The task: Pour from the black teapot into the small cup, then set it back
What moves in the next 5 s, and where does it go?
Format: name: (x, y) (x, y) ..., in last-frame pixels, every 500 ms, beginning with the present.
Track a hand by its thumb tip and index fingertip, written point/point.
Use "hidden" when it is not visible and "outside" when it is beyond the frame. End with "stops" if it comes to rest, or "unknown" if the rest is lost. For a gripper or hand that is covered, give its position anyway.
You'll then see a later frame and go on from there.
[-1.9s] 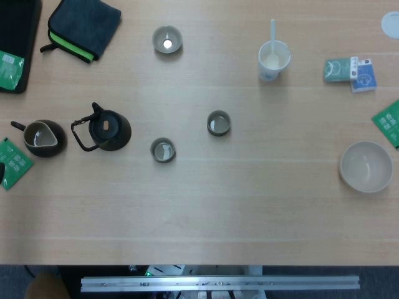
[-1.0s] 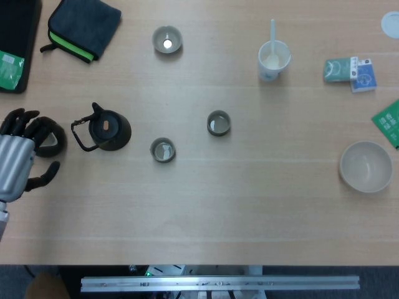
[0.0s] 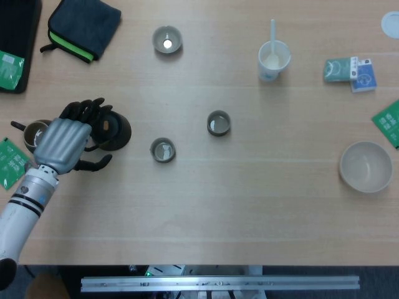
black teapot: (107, 130) (107, 130) (107, 124) (105, 115) (102, 108) (101, 107) (101, 107) (104, 109) (118, 119) (129, 128) (134, 134)
five-fingered robot hand: (110, 156)/(111, 107) (104, 156)/(116, 109) (102, 144)/(115, 93) (93, 131)/(107, 82) (89, 116)/(96, 67) (86, 106)/(80, 68) (87, 97)/(66, 79) (93, 102)/(70, 86) (114, 104)/(94, 89) (133, 109)/(117, 96) (133, 129)/(129, 107)

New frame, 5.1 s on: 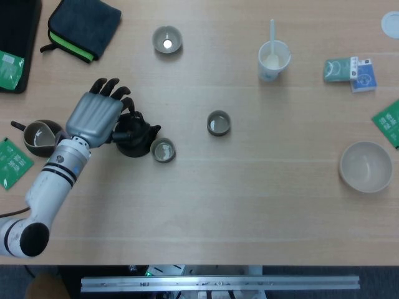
black teapot: (135, 136) (135, 137) (135, 138) (135, 138) (135, 138) (135, 130) (138, 120) (141, 112) (143, 107) stops
five-fingered robot hand: (133, 135)/(132, 110) (132, 146)/(130, 120) (123, 156)/(131, 118) (121, 161)/(139, 113) (127, 165)/(146, 116) (124, 154)/(140, 105) (123, 142)/(137, 93) (125, 133)/(138, 84) (126, 132)/(136, 83) (125, 141)/(127, 101) (136, 144)/(140, 105)

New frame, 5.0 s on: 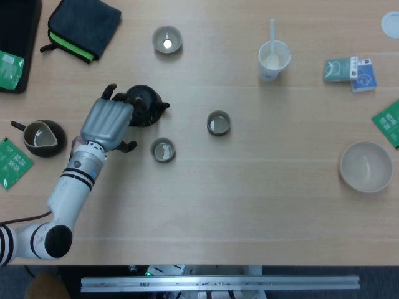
black teapot: (143, 107) (143, 107) (143, 107) (143, 107) (143, 107) (143, 107) (141, 110) (139, 113) (133, 117) (125, 119) (120, 117)
five-fingered robot hand: (136, 143)/(140, 105) (138, 147)/(143, 109) (140, 150)/(145, 111) (141, 149)/(145, 111) (139, 153)/(142, 116) (138, 156)/(140, 119) (138, 153)/(139, 120) (144, 144)/(135, 119) (149, 125)/(129, 115) (148, 112)/(123, 110) (141, 108)/(117, 105)

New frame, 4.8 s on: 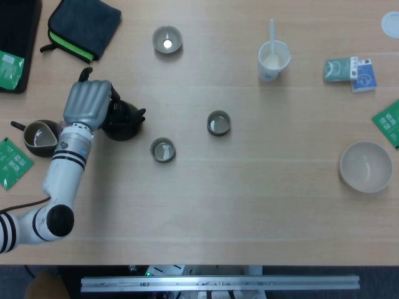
black teapot: (122, 120) (118, 114) (117, 118) (119, 126) (122, 131) (125, 132) (126, 131) stops
five-fingered robot hand: (145, 110)/(118, 106) (136, 104)/(115, 103) (130, 102)/(114, 103) (133, 110)/(121, 110) (142, 121)/(132, 119) (150, 128)/(142, 124) (155, 129)/(149, 125) (157, 129)/(152, 125) (160, 130)/(155, 126) stops

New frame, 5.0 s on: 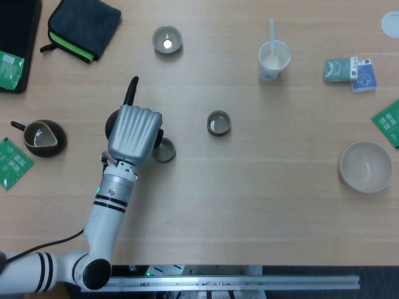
black teapot: (128, 130) (130, 131) (133, 131) (129, 126) (119, 116) (110, 109) (104, 108) stops
five-fingered robot hand: (161, 130)/(157, 128) (163, 130)/(158, 128) (159, 126)/(152, 122) (150, 116)/(141, 112) (135, 103)/(124, 100) (123, 93)/(111, 91) (116, 91)/(104, 90) (113, 94)/(101, 91) (114, 95)/(105, 86) (113, 97)/(109, 76) (95, 108)/(97, 66)

